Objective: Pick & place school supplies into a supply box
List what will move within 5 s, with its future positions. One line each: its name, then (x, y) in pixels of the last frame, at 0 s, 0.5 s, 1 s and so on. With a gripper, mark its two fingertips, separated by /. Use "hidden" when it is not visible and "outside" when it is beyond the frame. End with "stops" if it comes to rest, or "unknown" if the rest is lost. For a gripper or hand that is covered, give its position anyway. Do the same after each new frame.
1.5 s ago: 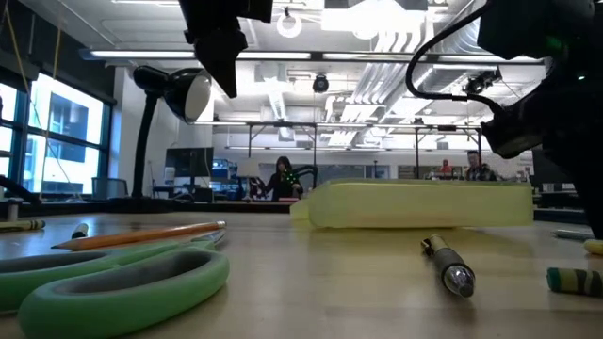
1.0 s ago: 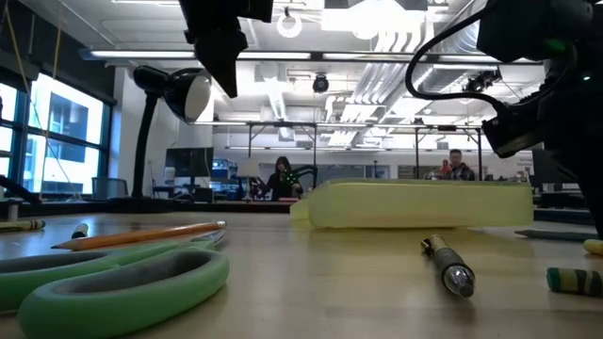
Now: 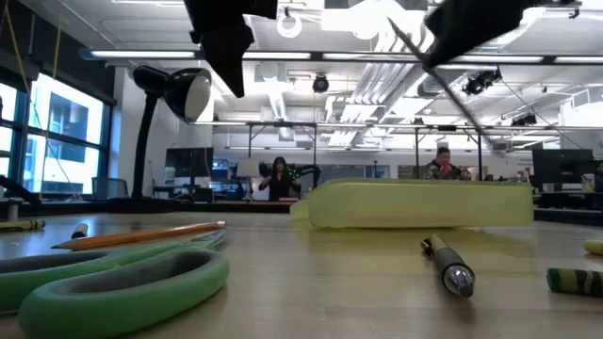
orange pencil: (141, 236) (141, 236) (141, 236) (141, 236) (141, 236) (141, 236) (142, 236) (143, 234) (135, 230) (187, 230) (187, 230)
robot's left gripper: (239, 92)/(242, 97) (240, 92)/(243, 97) (240, 93)/(243, 97) (240, 93)/(243, 97) (179, 121)/(182, 125) (200, 162)/(207, 152) (190, 189)/(206, 186) (180, 241)/(196, 243) (189, 233)/(193, 234) (322, 92)/(323, 91) (299, 95)/(304, 93)
robot's right gripper: (425, 69)/(425, 69) (395, 164)/(395, 164) (398, 186)/(398, 186) (401, 187)/(392, 185) (385, 102)/(378, 104) (384, 98)/(379, 101) (382, 103)/(378, 105) (382, 103)/(377, 104) (391, 107)/(384, 108) (443, 68)/(435, 73) (466, 29)/(455, 38)

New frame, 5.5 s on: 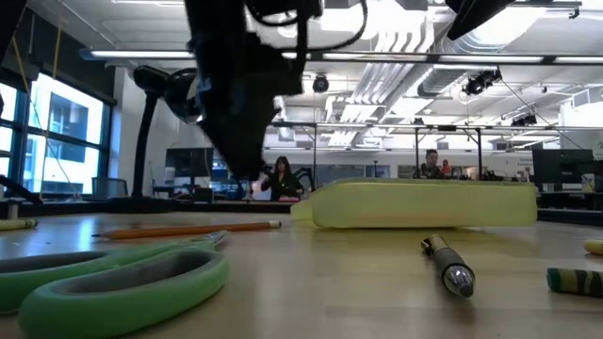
robot's left gripper: (239, 179)/(254, 182) (174, 195)/(185, 201) (166, 130)/(179, 136) (166, 129)/(183, 118) (174, 176)/(186, 170) (194, 191)/(210, 182) (189, 212)/(204, 216) (177, 243)/(193, 251) (190, 242)/(211, 246) (222, 245)/(247, 251) (228, 232)/(253, 236)
robot's right gripper: (464, 28)/(453, 36) (460, 30)/(450, 37) (455, 26)/(446, 34) (451, 27)/(442, 34) (450, 25)/(441, 32) (447, 21)/(438, 29) (448, 21)/(439, 28) (450, 19)/(440, 26) (450, 19)/(438, 25) (465, 11)/(449, 19) (469, 8)/(452, 17)

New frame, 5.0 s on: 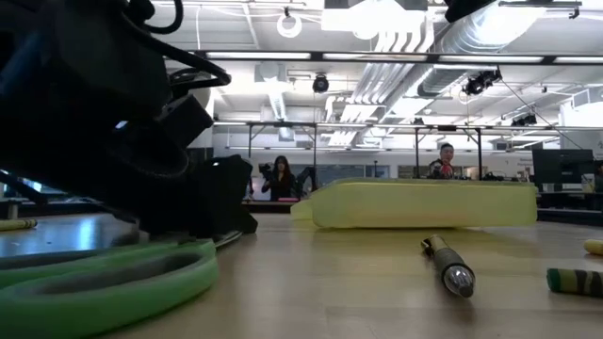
orange pencil: hidden hidden (207, 225) (211, 223) (215, 222) hidden hidden (398, 133) (399, 159) hidden hidden
robot's left gripper: (228, 232)/(253, 236) (208, 239)/(232, 246) (176, 230)/(193, 235) (182, 236)/(199, 241) (181, 243)/(193, 246) (194, 226)/(197, 227) (234, 160)/(236, 159) (366, 82)/(368, 80) (366, 161)/(368, 160) (366, 176)/(378, 173) (350, 122)/(359, 116)
robot's right gripper: (469, 8)/(452, 17) (475, 4)/(457, 15) (479, 9)/(461, 19) (479, 9)/(461, 19) (479, 9)/(461, 19) (479, 9)/(461, 19) (479, 9)/(461, 19) (483, 14)/(465, 24) (502, 35)/(485, 44) (499, 31)/(482, 41) (499, 31)/(482, 41)

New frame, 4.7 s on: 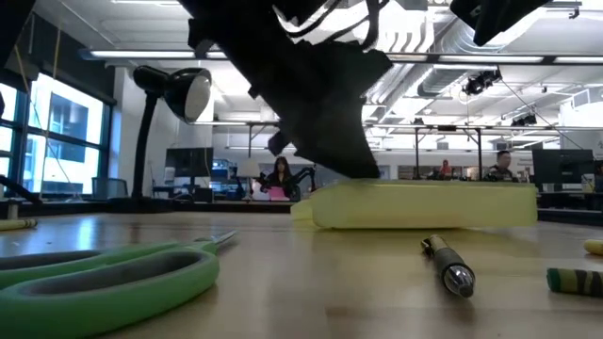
ballpoint pen with black grip: (449, 266) (449, 266) (449, 266) (449, 266) (449, 266) (449, 266) (449, 266) (449, 266) (449, 266) (439, 264) (428, 263)
green crayon: (579, 282) (579, 282) (579, 282) (579, 282) (579, 282) (579, 282) (579, 282) (579, 282) (579, 282) (559, 279) (534, 277)
robot's left gripper: (365, 174)/(377, 171) (308, 89)/(314, 81) (195, 10)/(206, 2) outside (297, 13)/outside stops
robot's right gripper: (499, 31)/(482, 41) (498, 31)/(482, 41) (491, 30)/(475, 39) (485, 28)/(470, 38) (524, 9)/(500, 23) outside outside outside outside outside outside

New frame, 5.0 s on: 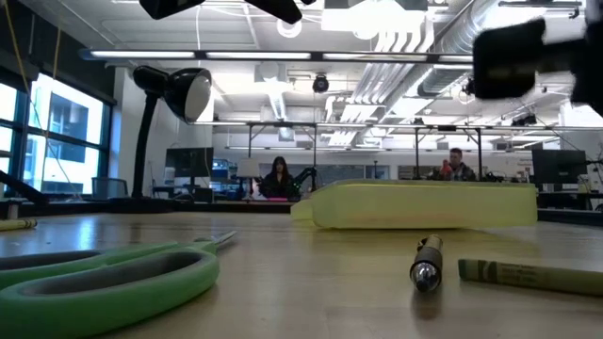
ballpoint pen with black grip: (428, 263) (428, 263) (428, 263) (428, 263) (428, 263) (428, 263) (427, 263) (420, 262) (430, 259) (470, 234) (474, 226)
robot's right gripper: outside (460, 98)/(460, 98) (459, 183)/(457, 182) (448, 191)/(442, 189) (443, 165)/(429, 163) (508, 92)/(474, 91) (464, 208)/(436, 202) (455, 265)/(427, 257) (489, 277)/(481, 275) (507, 223)/(499, 222) (508, 220)/(502, 219)

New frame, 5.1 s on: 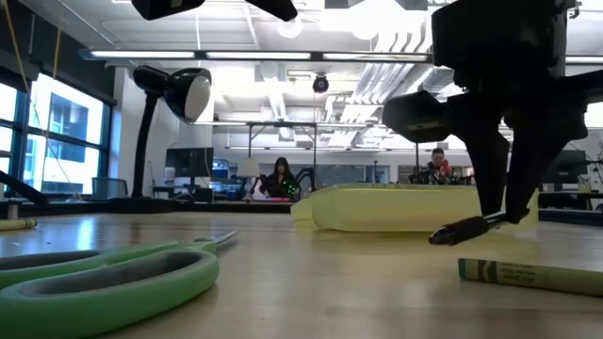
ballpoint pen with black grip: (474, 227) (410, 88) hidden hidden hidden hidden hidden hidden hidden hidden hidden
robot's left gripper: (292, 11)/outside (292, 10)/outside (299, 9)/outside (299, 8)/outside (300, 8)/outside (305, 8)/outside (305, 8)/outside (308, 6)/outside (309, 3)/outside outside outside
robot's right gripper: (510, 219)/(504, 219) (433, 100)/(430, 100) (436, 167)/(435, 167) (451, 197)/(448, 197) (441, 173)/(430, 173) (485, 42)/(464, 57) (576, 115)/(537, 134) outside/(581, 133) (528, 145)/(505, 153) outside/(563, 256) (531, 320)/(514, 301)

